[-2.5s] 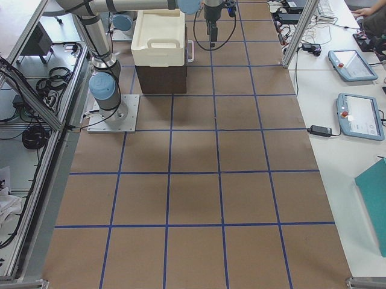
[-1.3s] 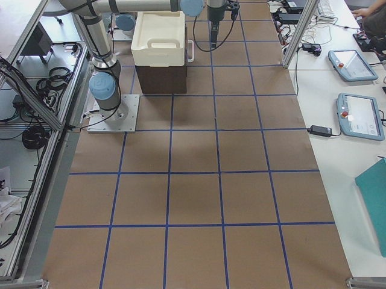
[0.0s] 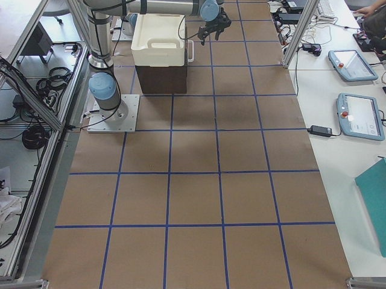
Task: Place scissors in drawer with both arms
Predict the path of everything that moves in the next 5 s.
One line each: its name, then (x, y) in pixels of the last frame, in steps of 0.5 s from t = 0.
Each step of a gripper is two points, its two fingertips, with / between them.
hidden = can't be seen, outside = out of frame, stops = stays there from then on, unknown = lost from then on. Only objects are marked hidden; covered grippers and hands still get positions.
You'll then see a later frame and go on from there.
robot's left gripper: (210, 2)/(198, 0) (207, 7)/(196, 6) (205, 9)/(194, 9) (205, 11)/(195, 10) (202, 12)/(197, 12) (203, 11)/(199, 10) (204, 10)/(200, 10) (202, 11)/(201, 11) (205, 10)/(198, 9) (204, 8)/(196, 8) (203, 9)/(195, 9)
robot's right gripper: (216, 41)/(203, 45) (212, 45)/(198, 47) (209, 48)/(195, 48) (206, 51)/(193, 49) (205, 52)/(192, 51) (204, 53)/(191, 50) (203, 54)/(190, 51) stops

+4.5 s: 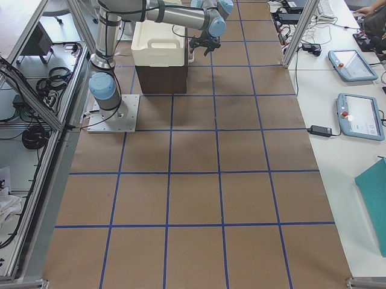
wooden drawer with white handle: (176, 54) (177, 54) (178, 54) (180, 54) (182, 54) (184, 54) (187, 54) (189, 54) (192, 54) (194, 54) (196, 55)
robot's left gripper: (204, 8)/(196, 8) (203, 9)/(195, 9) (202, 10)/(194, 10) (201, 10)/(193, 10) (200, 11)/(194, 10) (200, 11)/(195, 10) (202, 8)/(198, 8) (206, 3)/(202, 3) outside outside outside/(214, 0)
robot's right gripper: (204, 56)/(191, 53) (204, 56)/(191, 53) (206, 56)/(193, 54) (208, 55)/(195, 54) (212, 54)/(199, 54) (213, 55)/(201, 54) (215, 55)/(203, 54) (218, 54)/(205, 54) (220, 55)/(208, 55) (223, 55)/(211, 56) (225, 56)/(213, 57)

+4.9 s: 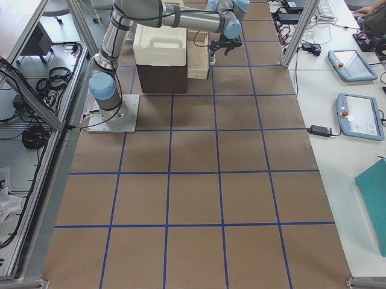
robot's left gripper: outside (215, 2)/(210, 2) (213, 4)/(209, 4) (213, 5)/(208, 5) (213, 5)/(208, 5) (214, 6)/(209, 6) (214, 7)/(209, 8) (214, 9)/(209, 10) (209, 21)/(204, 22) (201, 38)/(196, 38) (199, 43)/(194, 43)
robot's right gripper: (224, 56)/(212, 56) (227, 55)/(215, 57) (229, 56)/(217, 57) (231, 56)/(219, 58) (233, 56)/(221, 58) (231, 55)/(219, 57) (228, 54)/(216, 56) (232, 51)/(220, 54) (238, 46)/(230, 55) (236, 45)/(237, 55) (228, 44)/(230, 55)

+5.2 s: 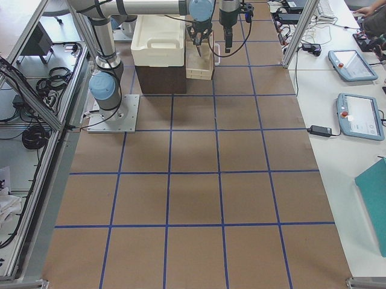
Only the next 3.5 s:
orange-handled scissors: (198, 45) (197, 48) (196, 52) stops
robot's left gripper: (199, 45)/(194, 45) (199, 48)/(194, 48) (199, 49)/(193, 48) (206, 39)/(194, 40) (218, 5)/(206, 12) outside outside outside
robot's right gripper: (227, 41)/(228, 53) (224, 36)/(224, 49) (224, 37)/(224, 49) (224, 38)/(224, 50) (224, 39)/(224, 51) (224, 40)/(224, 52) (220, 38)/(220, 50) (218, 37)/(218, 49)

